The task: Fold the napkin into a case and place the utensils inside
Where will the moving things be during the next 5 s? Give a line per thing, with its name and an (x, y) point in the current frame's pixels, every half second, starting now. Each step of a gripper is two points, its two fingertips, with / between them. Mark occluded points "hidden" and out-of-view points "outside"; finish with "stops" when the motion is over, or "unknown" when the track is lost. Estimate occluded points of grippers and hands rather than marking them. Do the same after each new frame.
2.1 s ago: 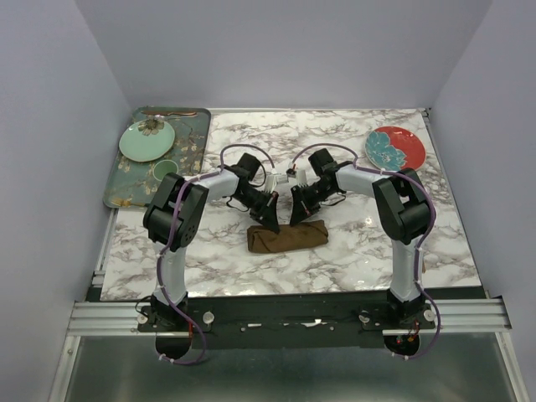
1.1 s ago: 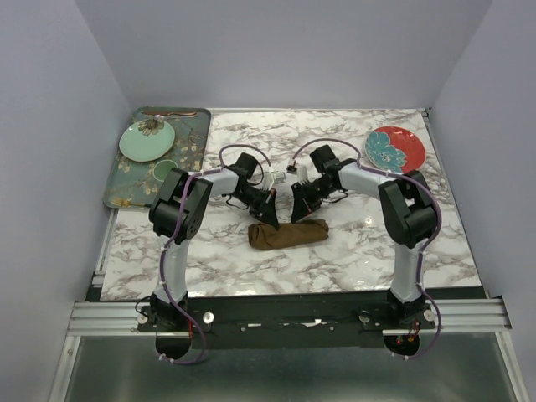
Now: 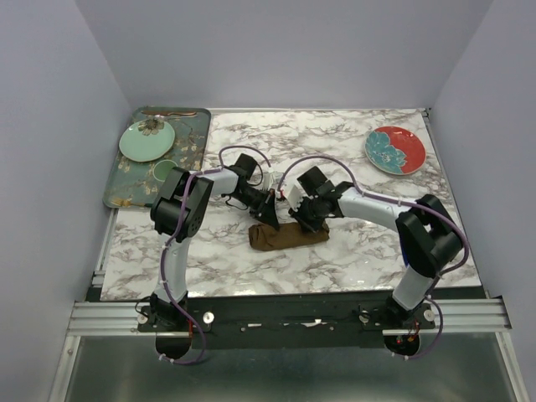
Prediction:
robot's left gripper: (279, 228)/(279, 228) (266, 205)/(269, 205) (275, 225)/(275, 225) (294, 221)/(294, 221) (294, 225)/(294, 225) (289, 224)/(289, 224) stops
robot's right gripper: (304, 229)/(304, 229) (302, 227)/(302, 227) (301, 227)/(301, 227) (299, 225)/(299, 225) (299, 225)/(299, 225) (299, 225)/(299, 225) (300, 226)/(300, 226) (311, 223)/(313, 219) (315, 226)/(317, 223) (314, 230)/(314, 230) (312, 232)/(312, 232)

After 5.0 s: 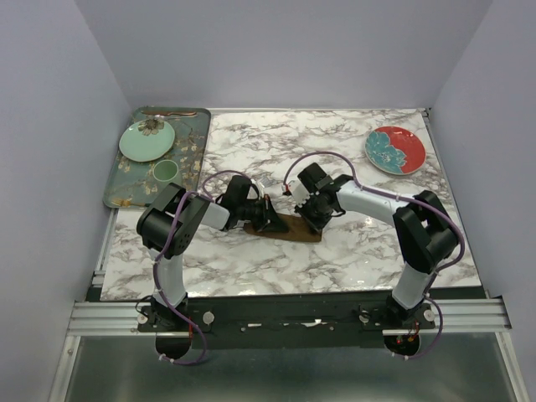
robot's left gripper: (287, 228)/(287, 228) (277, 210)/(280, 209) (245, 217)/(256, 221) (252, 213)/(262, 219) (261, 211)/(269, 217) (267, 217)/(269, 219) (268, 223)/(268, 223) stops
robot's right gripper: (312, 232)/(312, 232) (313, 231)/(313, 231) (309, 222)/(309, 222) (308, 220)/(308, 220) (305, 215)/(305, 215) (305, 215)/(305, 215) (311, 206)/(312, 203) (301, 226)/(301, 226) (302, 221)/(303, 219) (297, 215)/(298, 214) (298, 207)/(301, 204)

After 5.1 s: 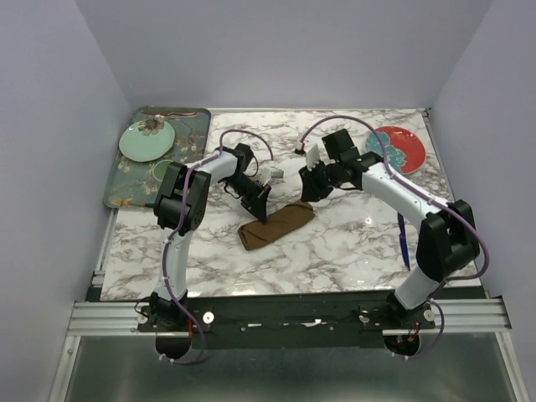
robot's left gripper: (265, 221)/(265, 221) (253, 189)/(258, 195) (247, 246)/(247, 246) (243, 202)/(244, 203) (268, 221)/(268, 221) (280, 223)/(280, 223) (286, 222)/(286, 222) (285, 219)/(285, 219) (262, 193)/(262, 193) (269, 204)/(269, 204) (270, 183)/(273, 181)
robot's right gripper: (301, 201)/(304, 198) (301, 196)/(304, 194) (306, 214)/(309, 212) (306, 220)/(310, 218) (297, 216)/(301, 214) (295, 223)/(299, 221) (295, 224)/(295, 224) (295, 227)/(295, 227) (298, 226)/(298, 226) (302, 226)/(302, 226) (298, 217)/(304, 206)

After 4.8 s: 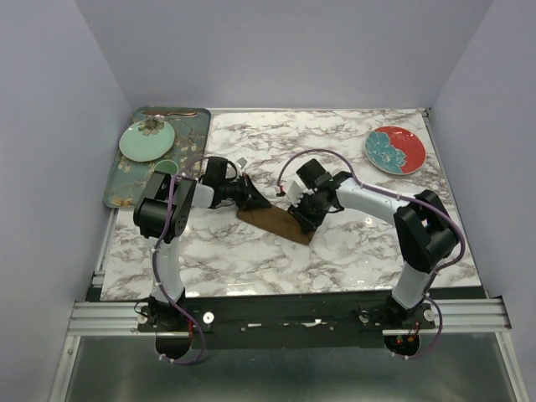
brown napkin: (276, 222) (277, 220) (277, 220) (277, 220) (276, 222) (279, 218) (290, 200) (279, 206) (273, 224) (267, 239) (268, 239)
robot's left gripper: (269, 202)/(270, 202) (259, 162)/(264, 160) (243, 169)/(251, 170) (240, 175)/(249, 175) (239, 175)/(248, 175) (235, 174)/(244, 174) (230, 173)/(239, 173) (225, 173)/(235, 172) (220, 181)/(230, 180) (218, 186)/(228, 186) (237, 223)/(237, 223)
robot's right gripper: (304, 232)/(306, 227) (288, 204)/(294, 195) (284, 212)/(291, 204) (285, 215)/(290, 210) (287, 220)/(289, 218) (292, 211)/(292, 211) (300, 197)/(300, 197) (287, 206)/(287, 206) (281, 224)/(282, 222) (271, 252)/(273, 242) (286, 246)/(288, 239)

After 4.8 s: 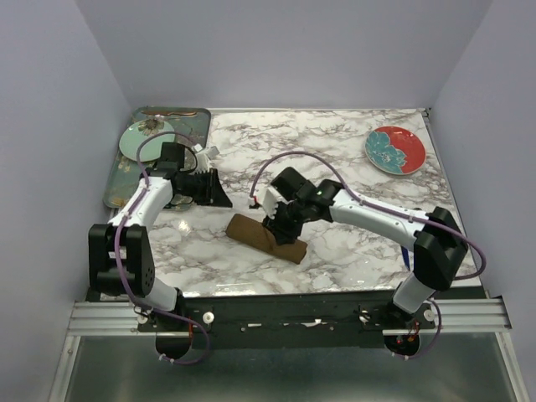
brown napkin: (266, 239) (269, 239) (274, 231) (277, 225) (281, 224) (289, 227) stops
copper spoon: hidden hidden hidden hidden (420, 234) (420, 234) (420, 234) (420, 234) (419, 234) (410, 209) (376, 169)
robot's left gripper: (230, 203)/(232, 203) (238, 230)/(238, 230) (256, 206)/(261, 207) (233, 194)/(238, 196) (258, 198)/(262, 201) (253, 187)/(263, 194) (245, 164)/(257, 173) (245, 169)/(256, 177) (240, 171)/(252, 178) (236, 175)/(248, 182) (229, 176)/(245, 184)
robot's right gripper: (278, 244)/(280, 237) (288, 259)/(289, 253) (278, 258)/(280, 246) (306, 224)/(312, 212) (329, 223)/(337, 212) (392, 218)/(408, 214) (419, 233)/(434, 232) (418, 231)/(428, 231) (418, 228)/(423, 229) (419, 211)/(419, 211) (355, 142)/(355, 142)

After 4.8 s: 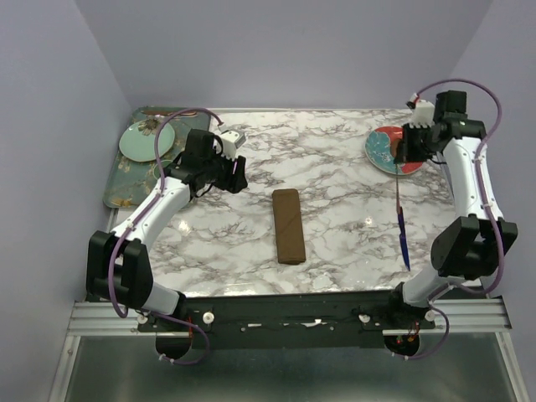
copper spoon: (397, 171) (345, 167) (292, 162) (290, 176) (290, 185) (292, 187) (294, 192) (295, 195) (296, 197) stops
robot's left gripper: (234, 178)/(247, 184) (221, 173)/(243, 182) (213, 179)/(237, 186) (208, 181)/(231, 186) (207, 186)/(231, 191) (207, 189)/(231, 194) (207, 190)/(231, 195) (208, 192)/(231, 196) (212, 191)/(234, 195) (264, 201)/(275, 199) (281, 205)/(289, 202)
robot's right gripper: (395, 161)/(395, 161) (307, 150)/(307, 150) (290, 155)/(290, 155) (286, 168)/(286, 168) (288, 180)/(288, 180) (290, 178)/(290, 178) (293, 187)/(293, 187) (294, 192)/(294, 192) (295, 197)/(295, 197) stops

